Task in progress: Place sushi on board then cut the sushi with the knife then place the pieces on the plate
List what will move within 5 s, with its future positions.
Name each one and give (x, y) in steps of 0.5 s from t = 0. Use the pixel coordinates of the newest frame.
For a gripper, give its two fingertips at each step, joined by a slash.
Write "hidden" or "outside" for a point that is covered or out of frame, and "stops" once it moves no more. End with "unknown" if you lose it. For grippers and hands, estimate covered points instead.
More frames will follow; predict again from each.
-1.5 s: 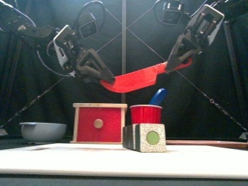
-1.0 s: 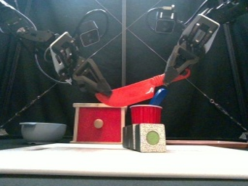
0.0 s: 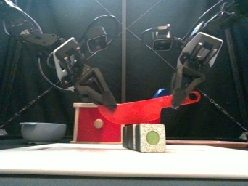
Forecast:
red plastic knife: (145, 109) (145, 110) (146, 110) (146, 112) (146, 117) (146, 125) (146, 133) (145, 129) (147, 103) (147, 108) (148, 111)
robot's left gripper: (106, 105)/(105, 99) (107, 104)/(105, 99) (106, 105)/(105, 99) (106, 106)/(104, 100) (105, 112)/(104, 107) (103, 123)/(102, 119) (105, 125)/(104, 122) (109, 109)/(108, 105) (108, 93)/(105, 86) (104, 105)/(101, 99) (104, 107)/(100, 101)
robot's right gripper: (169, 104)/(169, 105) (170, 107)/(170, 108) (171, 107)/(170, 108) (171, 111)/(171, 112) (173, 117)/(172, 118) (174, 129)/(173, 129) (169, 132)/(169, 132) (166, 118)/(166, 118) (172, 103)/(171, 104) (173, 104)/(173, 105) (174, 107)/(173, 108)

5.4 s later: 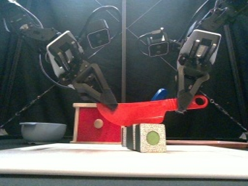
red plastic knife: (148, 111) (148, 111) (148, 111) (148, 109) (147, 107) (147, 109) (147, 111) (147, 115) (148, 120) (149, 127) (148, 132)
robot's left gripper: (105, 105)/(101, 100) (105, 105)/(102, 99) (105, 104)/(102, 99) (106, 103)/(102, 97) (106, 99)/(102, 93) (106, 103)/(101, 97) (105, 104)/(101, 99) (105, 107)/(101, 103) (104, 112)/(100, 107) (103, 122)/(99, 118) (103, 123)/(100, 120)
robot's right gripper: (174, 106)/(174, 107) (174, 106)/(174, 107) (174, 106)/(173, 107) (173, 106)/(173, 106) (172, 103)/(172, 104) (173, 105)/(172, 106) (173, 107)/(172, 108) (174, 113)/(173, 114) (175, 116)/(174, 116) (177, 124)/(177, 125) (177, 127)/(176, 128)

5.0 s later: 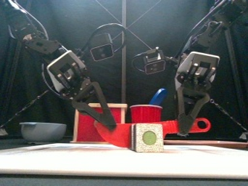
red plastic knife: (148, 132) (148, 125) (149, 112) (150, 102) (151, 107) (151, 110) (153, 117) (156, 123) (158, 122) (157, 98) (158, 79)
toy sushi piece: (148, 137) (148, 137) (148, 137) (148, 137) (148, 137) (148, 137) (150, 138) (152, 138) stops
robot's left gripper: (104, 123)/(100, 120) (104, 123)/(101, 120) (110, 98)/(106, 92) (107, 94)/(103, 87) (105, 100)/(100, 94) (104, 103)/(99, 97) (103, 112)/(98, 107) (101, 122)/(97, 118) (101, 118)/(95, 112) (108, 89)/(102, 79) (114, 73)/(110, 63)
robot's right gripper: (176, 127)/(176, 128) (174, 126)/(174, 127) (171, 106)/(171, 106) (176, 100)/(176, 101) (180, 104)/(179, 105) (181, 107)/(180, 108) (184, 119)/(183, 120) (188, 127)/(188, 127) (191, 122)/(190, 123) (184, 100)/(184, 101) (181, 78)/(181, 79)

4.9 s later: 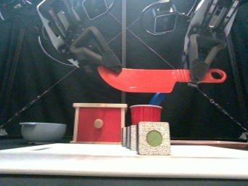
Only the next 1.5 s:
red plastic knife: (156, 79) (165, 79) (173, 78) (180, 78)
robot's left gripper: (113, 72)/(108, 62) (116, 76)/(111, 62) (120, 75)/(115, 60) (125, 67)/(125, 54)
robot's right gripper: (182, 79)/(181, 80) (180, 79)/(179, 80) (187, 81)/(186, 82) (210, 80)/(210, 82)

